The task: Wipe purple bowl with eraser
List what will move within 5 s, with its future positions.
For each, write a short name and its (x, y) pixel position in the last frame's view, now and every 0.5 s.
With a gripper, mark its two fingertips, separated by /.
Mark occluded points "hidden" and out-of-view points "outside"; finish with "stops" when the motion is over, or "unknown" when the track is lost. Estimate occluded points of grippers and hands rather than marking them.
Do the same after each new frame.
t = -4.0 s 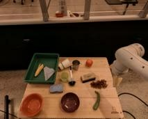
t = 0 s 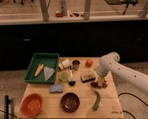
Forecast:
robot's right gripper: (100, 85)/(94, 71) (99, 86)/(93, 72) (98, 86)/(93, 73) (94, 85)/(88, 72) (92, 84)/(86, 71) (91, 82)/(87, 74) (89, 78)/(88, 76) (89, 78)/(89, 77) (89, 78)/(88, 77) (89, 76)/(88, 75) (88, 74)/(88, 73)

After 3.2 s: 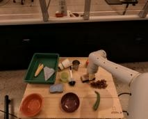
eraser with black felt: (88, 78) (88, 78) (88, 77) (88, 77) (87, 77) (87, 76) (86, 77) (85, 80) (83, 83) (81, 86) (79, 89)
robot's right gripper: (89, 78)/(89, 77) (89, 78)/(88, 77) (89, 78)/(88, 77) (89, 75)/(88, 74) (89, 74)/(89, 73) (89, 74)/(88, 73) (88, 75)/(88, 74) (87, 76)/(86, 75) (85, 78)/(85, 77) (84, 81)/(83, 80) (81, 85)/(80, 84)

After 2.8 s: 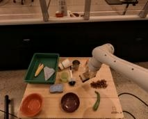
eraser with black felt: (87, 76) (85, 79) (84, 82) (82, 85) (80, 87) (78, 90) (77, 93) (75, 96) (73, 99) (70, 96) (66, 97)
robot's right gripper: (88, 74)/(88, 73) (87, 75)/(87, 74) (86, 77)/(85, 76) (85, 80)/(84, 79) (82, 83)/(82, 82) (79, 87)/(78, 87) (76, 91)/(75, 90) (74, 93)/(74, 92) (73, 95)/(72, 94) (70, 94)/(70, 93) (66, 94)/(65, 93)

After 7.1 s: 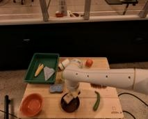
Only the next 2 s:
eraser with black felt: (71, 97) (66, 97) (69, 99) (72, 100) (75, 102)
robot's right gripper: (72, 94)/(71, 93) (66, 94)/(65, 93) (63, 102)/(62, 101) (71, 105)/(70, 104) (75, 100)/(74, 99)

